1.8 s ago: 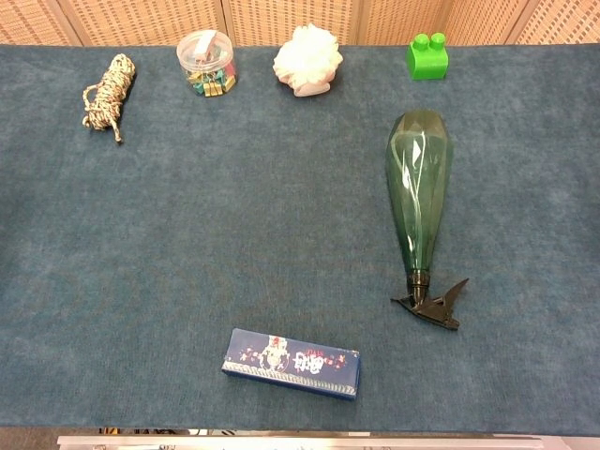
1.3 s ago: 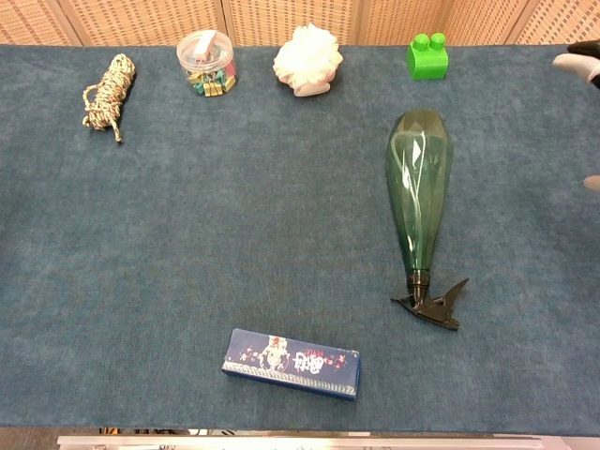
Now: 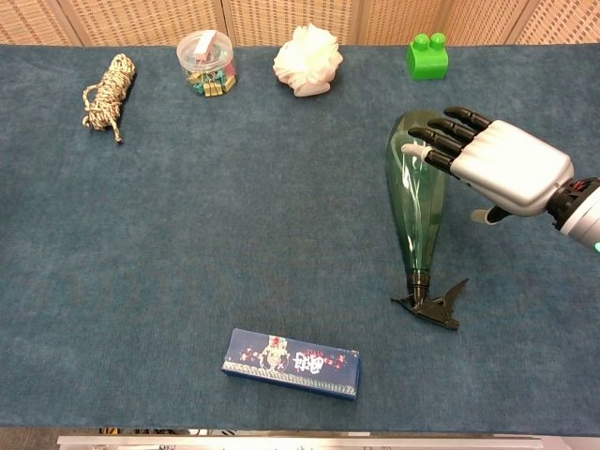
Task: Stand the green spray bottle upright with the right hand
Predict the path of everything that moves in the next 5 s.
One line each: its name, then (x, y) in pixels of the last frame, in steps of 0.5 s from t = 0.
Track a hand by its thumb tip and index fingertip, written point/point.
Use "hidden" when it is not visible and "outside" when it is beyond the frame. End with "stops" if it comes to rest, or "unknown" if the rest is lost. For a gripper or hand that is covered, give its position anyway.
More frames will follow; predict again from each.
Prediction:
green spray bottle: (420, 206) (420, 206) (420, 206) (420, 206) (419, 205) (417, 204) (418, 203) (421, 201) (422, 198) (426, 190) (433, 177)
white and black robot hand: (473, 217)/(403, 148) (470, 209)/(391, 153) (460, 212)/(379, 164) (449, 215)/(371, 174) (442, 216)/(373, 182) (441, 212)/(382, 179) (444, 208)/(390, 174) (446, 209)/(391, 174) (445, 208)/(394, 172) (448, 201)/(406, 160) (448, 192)/(417, 141)

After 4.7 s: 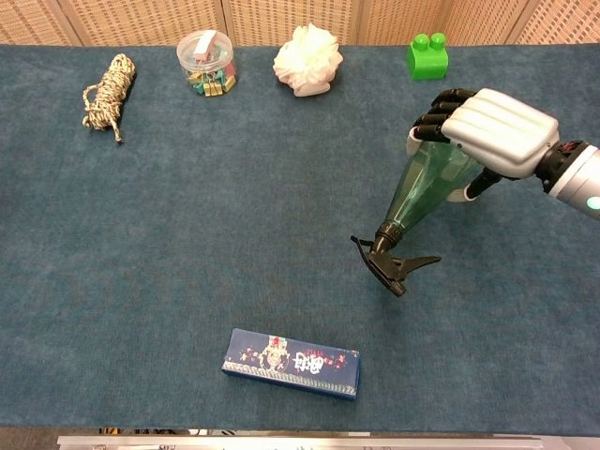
green spray bottle: (428, 185) (437, 171) (453, 148) (477, 121) (486, 115) (487, 113) (485, 111) (474, 114) (472, 111) stops
white and black robot hand: (448, 196)/(411, 151) (448, 190)/(421, 135) (450, 182)/(428, 121) (459, 172)/(440, 110) (465, 167)/(451, 109) (467, 161)/(456, 107) (468, 156)/(458, 104) (462, 160)/(451, 106) (460, 162)/(451, 102) (461, 164)/(453, 94) (471, 161)/(470, 73)

